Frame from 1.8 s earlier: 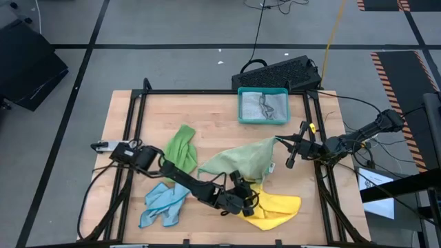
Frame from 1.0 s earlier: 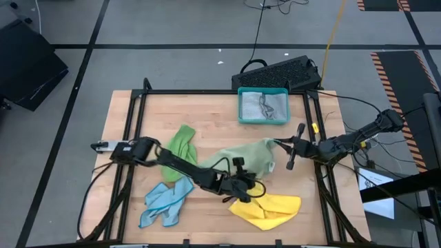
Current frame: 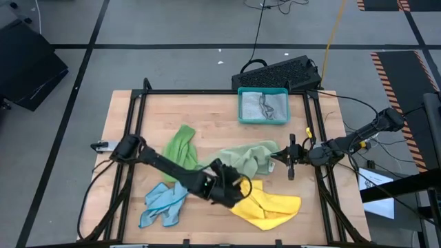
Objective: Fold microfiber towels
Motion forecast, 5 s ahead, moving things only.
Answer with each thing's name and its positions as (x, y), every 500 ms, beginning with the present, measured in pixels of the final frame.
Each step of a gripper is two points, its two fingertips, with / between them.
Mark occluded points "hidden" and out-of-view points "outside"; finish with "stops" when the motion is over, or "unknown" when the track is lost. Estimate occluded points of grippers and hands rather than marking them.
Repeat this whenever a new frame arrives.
pale green microfiber towel: (240, 159) (240, 159) (240, 159) (240, 168) (234, 174) (236, 158) (233, 149) (232, 161) (232, 158) stops
robot's left gripper: (236, 168)/(243, 178) (241, 169)/(248, 178) (243, 170)/(243, 171) (239, 173)/(239, 174) (206, 160)/(206, 160) (192, 125)/(192, 125) (198, 122)/(198, 123) (195, 150)/(195, 150) (201, 159)/(201, 159) (201, 124)/(201, 125) (201, 127)/(202, 127)
robot's right gripper: (270, 155)/(270, 155) (270, 155)/(270, 155) (270, 155)/(270, 155) (273, 159)/(273, 159) (276, 162)/(276, 162) (280, 134)/(280, 134) (269, 126)/(269, 126) (266, 152)/(266, 152) (266, 161)/(266, 161) (265, 136)/(265, 136) (265, 132)/(265, 132)

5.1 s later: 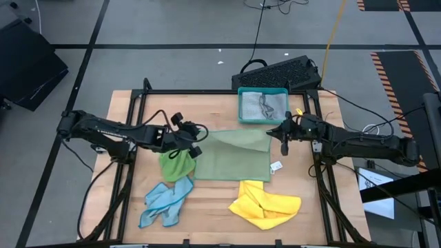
robot's left gripper: (201, 129)/(201, 129) (203, 120)/(203, 120) (202, 141)/(202, 142) (204, 152)/(204, 152) (201, 151)/(201, 151) (201, 155)/(201, 155) (202, 155)/(202, 156) (199, 160)/(201, 165) (208, 159)/(209, 164) (206, 149)/(209, 154) (199, 133)/(202, 142)
robot's right gripper: (266, 132)/(266, 132) (268, 123)/(268, 123) (267, 147)/(267, 147) (266, 156)/(266, 156) (264, 164)/(264, 164) (264, 169)/(264, 169) (264, 174)/(264, 174) (268, 183)/(265, 176) (262, 174)/(261, 170) (259, 166)/(259, 164) (260, 165)/(260, 162)

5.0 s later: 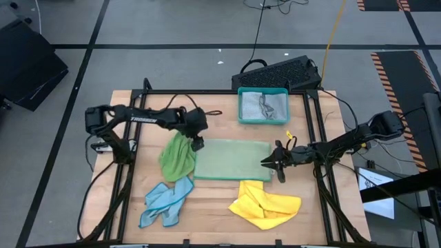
pale green microfiber towel: (232, 160) (230, 158) (230, 158) (230, 158) (230, 158) (231, 158) (234, 157) (238, 157) stops
robot's left gripper: (199, 133)/(202, 142) (198, 141)/(198, 143) (202, 142)/(203, 143) (203, 148)/(203, 148) (205, 149)/(205, 149) (204, 147)/(204, 149) (192, 150)/(198, 161) (199, 148)/(204, 157) (203, 136)/(208, 147) (203, 137)/(208, 146) (202, 144)/(207, 153)
robot's right gripper: (260, 165)/(260, 162) (253, 156)/(253, 153) (220, 146)/(220, 141) (207, 151)/(205, 145) (206, 152)/(204, 147) (207, 147)/(206, 146) (217, 140)/(217, 139) (225, 136)/(225, 135) stops

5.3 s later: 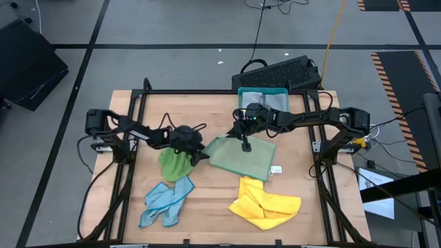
pale green microfiber towel: (240, 156) (241, 156) (238, 155) (231, 160) (223, 164) (218, 152) (216, 138) stops
robot's left gripper: (207, 150)/(209, 157) (208, 152)/(208, 152) (204, 149)/(204, 149) (203, 163)/(203, 164) (199, 169)/(199, 169) (195, 122)/(195, 122) (196, 118)/(196, 119) (195, 121)/(195, 121) (196, 125)/(196, 125) stops
robot's right gripper: (225, 136)/(225, 135) (225, 136)/(225, 136) (219, 139)/(219, 138) (217, 144)/(216, 143) (228, 166)/(227, 165) (216, 128)/(216, 127) (220, 116)/(220, 115) (218, 116)/(219, 116) (223, 122)/(224, 116) (226, 129)/(227, 121) (224, 135)/(223, 125)

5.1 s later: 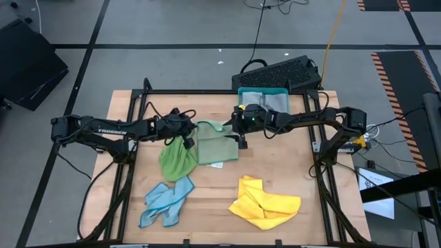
robot's left gripper: (197, 125)/(197, 126) (197, 125)/(197, 125) (195, 116)/(195, 117) (196, 114)/(196, 114) (192, 108)/(192, 108) (195, 122)/(195, 122) (197, 139)/(197, 139) (198, 144)/(198, 144) (199, 149)/(199, 149) (197, 147)/(199, 151) (205, 139)/(208, 146)
robot's right gripper: (224, 135)/(223, 125) (222, 132)/(222, 126) (222, 113)/(222, 112) (225, 104)/(225, 104) (225, 103)/(225, 103) (225, 117)/(225, 117) (227, 138)/(227, 138) (230, 147)/(230, 147) (230, 150)/(230, 149) (232, 158)/(232, 150) (225, 155)/(224, 148)

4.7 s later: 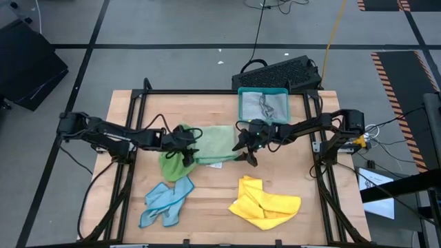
pale green microfiber towel: (216, 144) (216, 144) (216, 147) (216, 156) (216, 158) (217, 158) stops
robot's left gripper: (196, 143)/(199, 150) (206, 142)/(208, 147) (207, 153)/(208, 154) (211, 155)/(211, 156) (211, 148)/(212, 151) (212, 152)/(212, 154) (208, 133)/(210, 138) (207, 134)/(210, 144) (203, 140)/(205, 147) (205, 147)/(205, 148) (206, 147)/(206, 148)
robot's right gripper: (234, 159)/(232, 150) (222, 156)/(222, 153) (223, 164)/(223, 164) (222, 176)/(222, 176) (222, 152)/(222, 152) (223, 157)/(223, 157) (230, 146)/(230, 144) (235, 143)/(237, 138) (235, 145)/(239, 141) (237, 146)/(243, 142) (235, 142)/(242, 138)

